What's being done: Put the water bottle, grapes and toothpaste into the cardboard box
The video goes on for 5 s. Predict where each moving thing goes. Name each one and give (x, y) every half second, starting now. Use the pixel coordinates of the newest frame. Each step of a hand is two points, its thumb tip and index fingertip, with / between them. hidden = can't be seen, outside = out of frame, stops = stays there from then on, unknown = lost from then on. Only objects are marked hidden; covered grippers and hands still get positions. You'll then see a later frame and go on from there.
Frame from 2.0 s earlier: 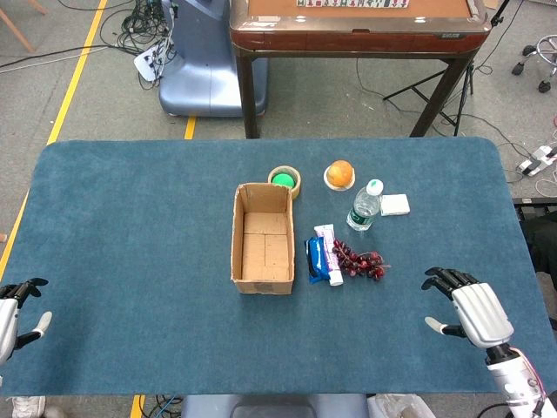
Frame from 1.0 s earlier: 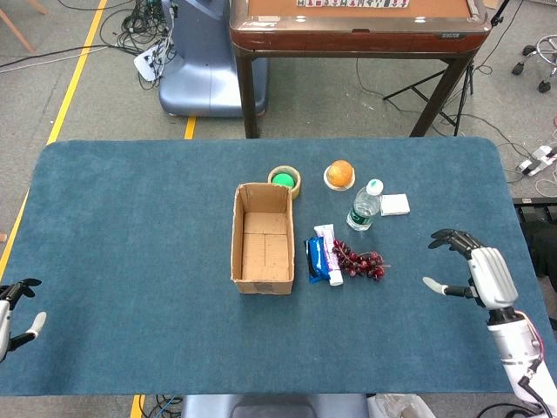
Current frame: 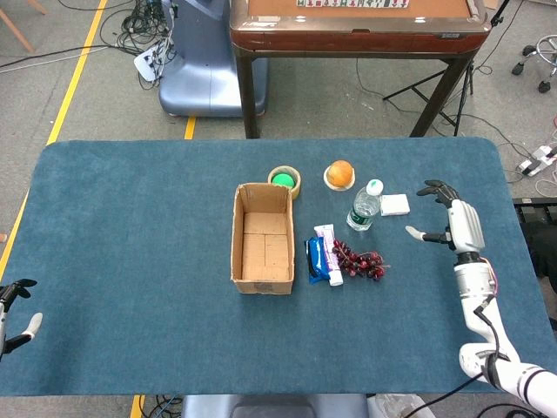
clear water bottle: (365, 207) (365, 207) (365, 207) (363, 208) (362, 208) (363, 208) (364, 205) (361, 199) (339, 192) (292, 195) (251, 223)
right robot hand: (406, 227)/(418, 194) (387, 222)/(397, 189) (375, 223)/(386, 188) (366, 225)/(375, 189) (360, 226)/(370, 190) (362, 223)/(370, 191) (364, 218)/(371, 189) (361, 213)/(368, 184) (341, 208)/(347, 176) (297, 213)/(298, 176) (258, 240)/(254, 206)

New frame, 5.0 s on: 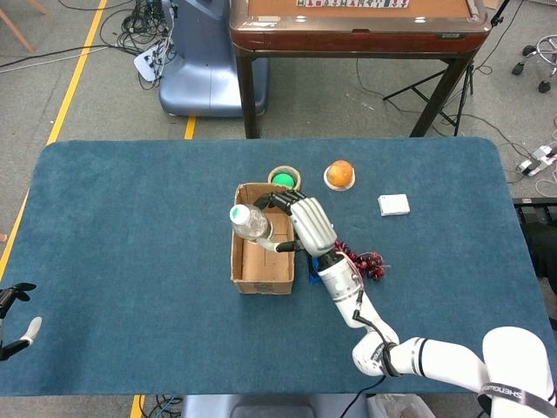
clear water bottle: (251, 223) (251, 266) stops
bunch of dark red grapes: (359, 261) (359, 261) (359, 261) (359, 261) (359, 261) (359, 261) (357, 263) (356, 267) (359, 261) (338, 236) (301, 226)
right robot hand: (258, 240)/(254, 206) (271, 251)/(262, 189) (340, 255)/(329, 197) (375, 276)/(362, 224) (379, 284)/(367, 236) (369, 287)/(359, 241) (357, 278)/(349, 250) (355, 271)/(352, 256) (361, 259)/(359, 248) (342, 233)/(339, 222) (306, 225)/(303, 209)

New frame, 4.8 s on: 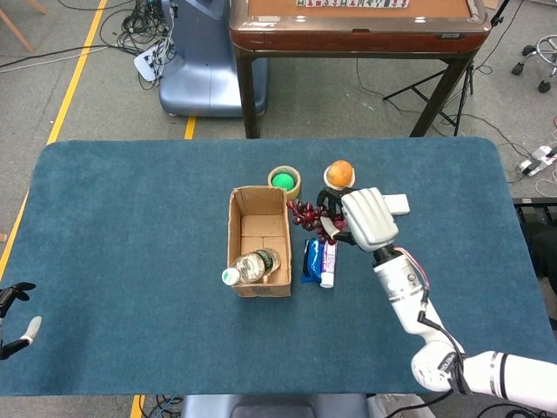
bunch of dark red grapes: (317, 221) (278, 234) (257, 236) (259, 230) stops
right robot hand: (322, 218)/(319, 206) (283, 236)/(278, 214) (269, 246)/(258, 211) (314, 250)/(299, 216) (355, 261)/(340, 236) (352, 277)/(332, 252) (344, 286)/(324, 262) (337, 285)/(319, 263) (340, 282)/(323, 258) (347, 278)/(329, 255) (349, 274)/(331, 253)

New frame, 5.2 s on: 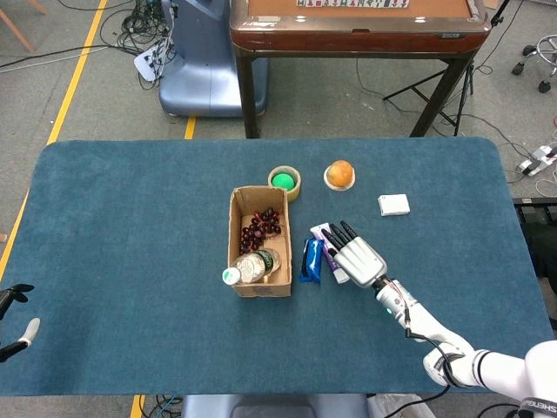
white and purple toothpaste tube: (331, 253) (330, 254) (330, 254) (330, 254) (330, 254) (332, 255) (335, 256) (340, 255) (339, 257) (339, 258) (342, 253)
right robot hand: (348, 273)/(330, 252) (336, 280)/(318, 261) (332, 281)/(314, 262) (332, 280)/(314, 262) (329, 280)/(310, 264) (331, 280)/(315, 263) (335, 277)/(321, 261) (345, 274)/(331, 255) (347, 272)/(334, 253) (351, 266)/(340, 246) (354, 260)/(346, 241)

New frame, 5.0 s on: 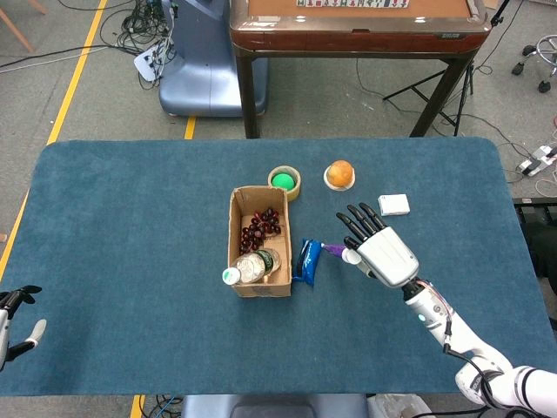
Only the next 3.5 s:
white and purple toothpaste tube: (342, 253) (339, 240) (311, 224) (283, 217) (273, 233) (265, 246) stops
right robot hand: (354, 260)/(346, 241) (353, 251)/(345, 231) (330, 234)/(320, 212) (299, 225)/(288, 202) (301, 232)/(283, 202) (353, 247)/(329, 202) (428, 285)/(419, 240) (453, 307)/(449, 259)

